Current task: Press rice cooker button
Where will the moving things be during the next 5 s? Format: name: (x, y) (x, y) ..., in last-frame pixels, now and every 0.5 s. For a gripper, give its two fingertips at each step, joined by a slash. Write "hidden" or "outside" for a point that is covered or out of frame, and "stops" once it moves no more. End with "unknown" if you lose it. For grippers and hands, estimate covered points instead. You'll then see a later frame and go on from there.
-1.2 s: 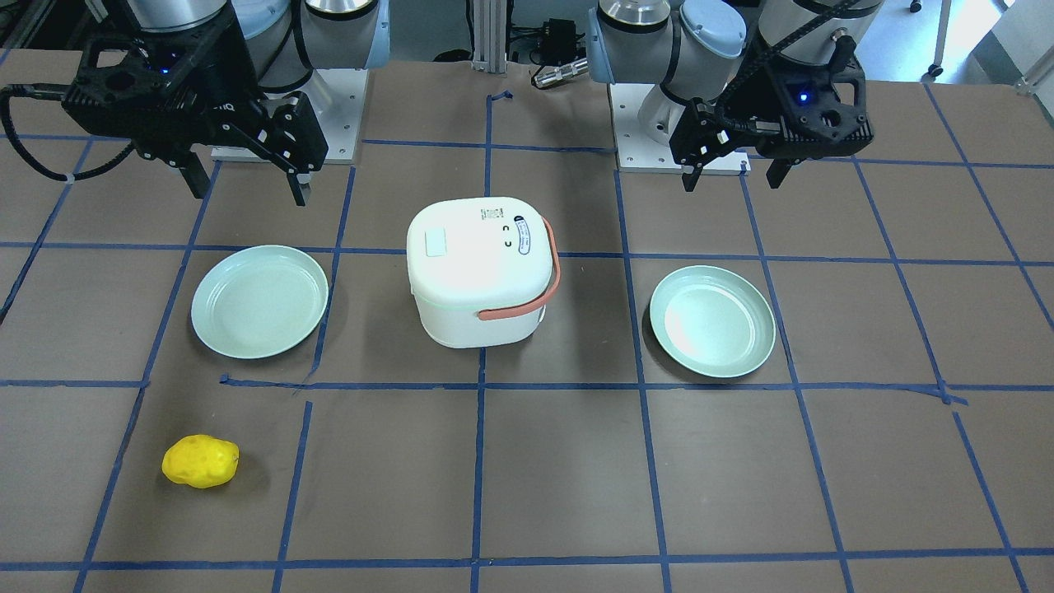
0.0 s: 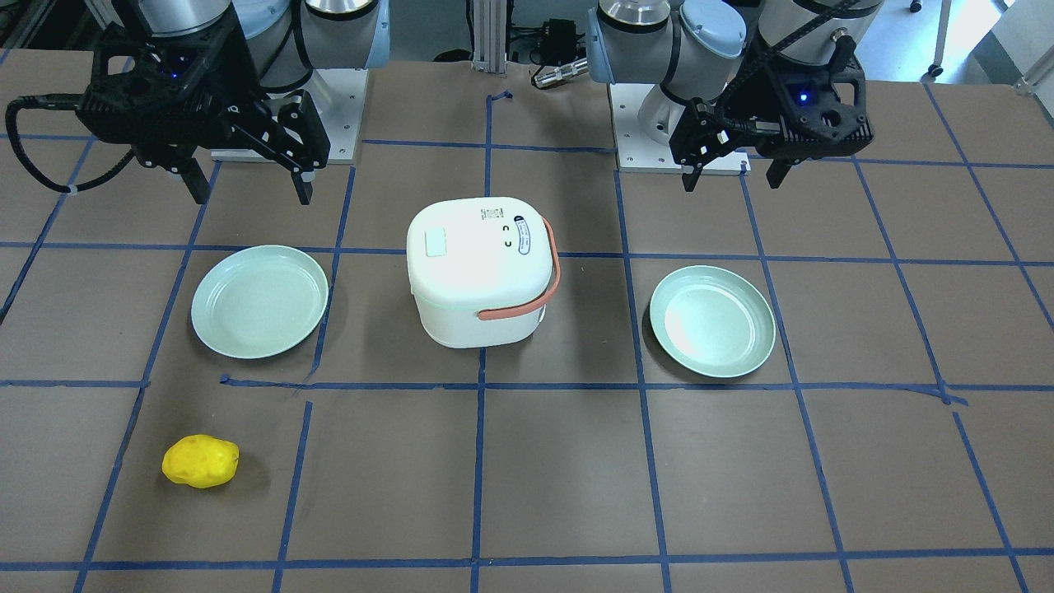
white rice cooker lid: (479, 245) (479, 245) (479, 245) (479, 245) (479, 245) (479, 245) (485, 235) (491, 225) (528, 204) (543, 196) (543, 196)
robot's right gripper: (303, 201)/(209, 198) (316, 205)/(224, 204) (389, 217)/(315, 220) (412, 233)/(399, 234) (432, 234)/(432, 234) (434, 243)/(434, 243) (440, 240)/(426, 241) (426, 203)/(363, 204) (335, 203)/(241, 202) (284, 212)/(187, 208) (297, 212)/(202, 210)

